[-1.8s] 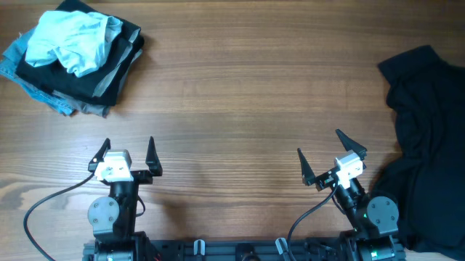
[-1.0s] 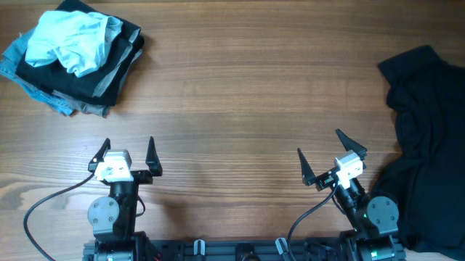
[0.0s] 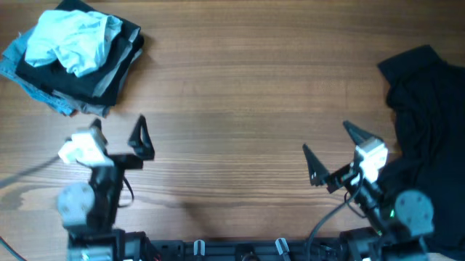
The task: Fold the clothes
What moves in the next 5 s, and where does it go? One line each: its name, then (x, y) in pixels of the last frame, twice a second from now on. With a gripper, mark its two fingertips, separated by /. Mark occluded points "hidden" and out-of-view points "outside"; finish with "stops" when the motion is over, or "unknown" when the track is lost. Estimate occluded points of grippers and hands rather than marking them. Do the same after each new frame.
black t-shirt: (432, 154) (432, 154) (386, 144) (340, 134) (310, 129) (305, 130) (260, 117) (244, 105) (256, 102) (258, 100) (245, 97)
robot's left gripper: (100, 118)/(141, 115) (105, 85)/(143, 76) (110, 94)/(147, 84) (99, 92)/(139, 81) (94, 76)/(129, 68) (228, 84)/(236, 87) (144, 87)/(145, 87) (117, 89)/(134, 82) (125, 109)/(148, 100) (188, 102)/(188, 102) (155, 89)/(164, 85)
robot's right gripper: (305, 143)/(344, 121) (362, 65)/(390, 77) (389, 106)/(407, 121) (295, 84)/(296, 84) (242, 93)/(270, 85) (322, 83)/(349, 93) (327, 106)/(357, 119) (337, 117)/(339, 118) (379, 77)/(391, 87) (327, 78)/(343, 83) (314, 136)/(331, 143)

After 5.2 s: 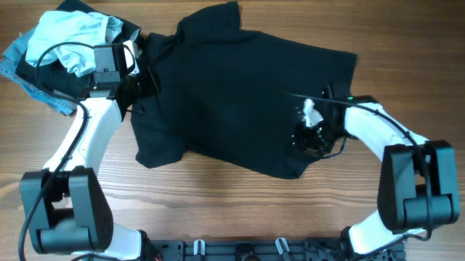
black t-shirt: (238, 96) (241, 99) (247, 98) (261, 98) (262, 98) (262, 97) (258, 98) (257, 97) (258, 95) (258, 95) (262, 112)
robot's left gripper: (147, 82)/(159, 78) (149, 101)/(162, 97) (128, 89)/(150, 84) (134, 126)/(160, 118) (183, 175)/(190, 172) (182, 171)/(182, 171) (167, 154)/(168, 154) (169, 109)/(169, 109) (156, 101)/(177, 95) (159, 130)/(169, 128) (153, 130)/(153, 130)
robot's right gripper: (283, 149)/(289, 150) (338, 162)/(346, 167) (326, 133)/(340, 142) (370, 111)/(385, 126) (344, 154)/(362, 174) (347, 169)/(347, 170) (363, 167)/(364, 168) (369, 131)/(370, 132) (359, 109)/(379, 129) (343, 139)/(363, 158) (351, 162)/(351, 163)

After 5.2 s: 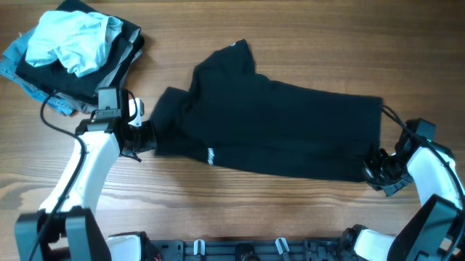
black t-shirt: (264, 124) (266, 124) (265, 124) (264, 124) (264, 125) (262, 126) (259, 133) (257, 138) (257, 138) (256, 135) (254, 133)
robot's left gripper: (149, 142)/(153, 141) (149, 70)/(171, 69) (209, 53)/(226, 60) (223, 63)/(223, 63) (215, 55)/(215, 55) (205, 50)/(205, 50) (187, 94)/(187, 94) (188, 88)/(205, 93) (206, 96)/(213, 97) (210, 96)/(210, 96) (184, 77)/(184, 77)
robot's right gripper: (365, 178)/(367, 180) (375, 111)/(392, 127) (371, 106)/(388, 121) (373, 109)/(386, 120) (372, 97)/(385, 106) (370, 98)/(370, 98) (391, 134)/(392, 135) (392, 138)/(392, 138) (392, 137)/(392, 138) (392, 137)/(392, 137) (382, 137)/(382, 137)

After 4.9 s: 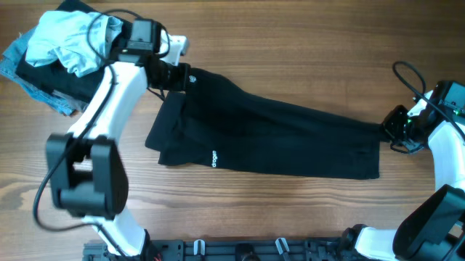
black t-shirt: (254, 132) (254, 137) (257, 140) (256, 141) (274, 141) (282, 140) (273, 140) (273, 140) (275, 140) (275, 138) (264, 134)
robot's left gripper: (189, 81)/(189, 81) (174, 108)/(174, 108) (168, 141)/(184, 142) (178, 132)/(180, 132) (178, 126)/(182, 126) (172, 117)/(189, 118) (171, 120)/(194, 121) (174, 120)/(199, 121) (210, 136)/(235, 136) (232, 154)/(232, 154) (252, 119)/(252, 119)
robot's right gripper: (384, 129)/(384, 129) (384, 147)/(384, 148) (379, 139)/(400, 158) (359, 149)/(380, 168) (411, 138)/(413, 139) (316, 120)/(318, 120) (318, 120)/(319, 121) (286, 152)/(286, 152) (315, 127)/(315, 127) (315, 127)/(315, 127) (320, 128)/(321, 128)

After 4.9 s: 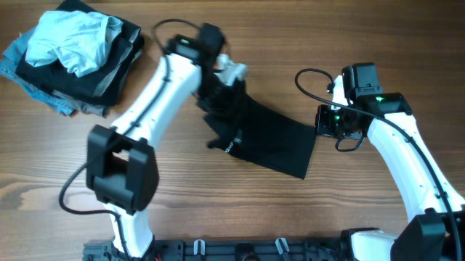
black t-shirt: (261, 132) (281, 149) (279, 144) (307, 148) (308, 148) (308, 145) (309, 143) (304, 138) (304, 139) (308, 139) (231, 73)
robot's left gripper: (237, 115)/(237, 115) (288, 148)/(306, 159) (246, 101)/(251, 102) (259, 142)/(271, 145) (275, 129)/(275, 129) (285, 142)/(287, 142) (281, 144)/(281, 144) (255, 97)/(256, 97) (258, 134)/(285, 130) (291, 133)/(299, 132) (247, 101)/(248, 101)
robot's right gripper: (320, 127)/(320, 128) (326, 130)/(339, 134) (290, 131)/(311, 131) (329, 145)/(349, 155) (351, 130)/(351, 130) (333, 148)/(334, 148) (342, 132)/(348, 135) (340, 124)/(345, 127) (315, 141)/(317, 142) (314, 141)/(316, 142) (327, 133)/(330, 134)

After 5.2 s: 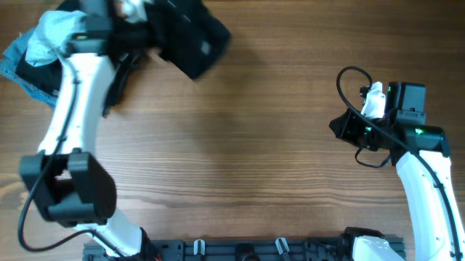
black t-shirt: (183, 34) (87, 44) (66, 47) stops
robot's left gripper: (188, 35)/(188, 35) (55, 54)/(72, 34) (37, 52)/(67, 33) (105, 99)/(151, 112) (99, 102)/(148, 117) (99, 102)/(148, 117) (99, 102)/(148, 117) (99, 102)/(148, 117) (99, 102)/(148, 117) (84, 75)/(140, 93) (105, 122)/(154, 134)
robot's right gripper: (331, 124)/(334, 125) (331, 124)/(333, 125) (339, 113)/(342, 113) (316, 137)/(343, 125) (316, 132)/(343, 131) (311, 163)/(348, 127) (297, 164)/(329, 136) (289, 167)/(319, 137) stops

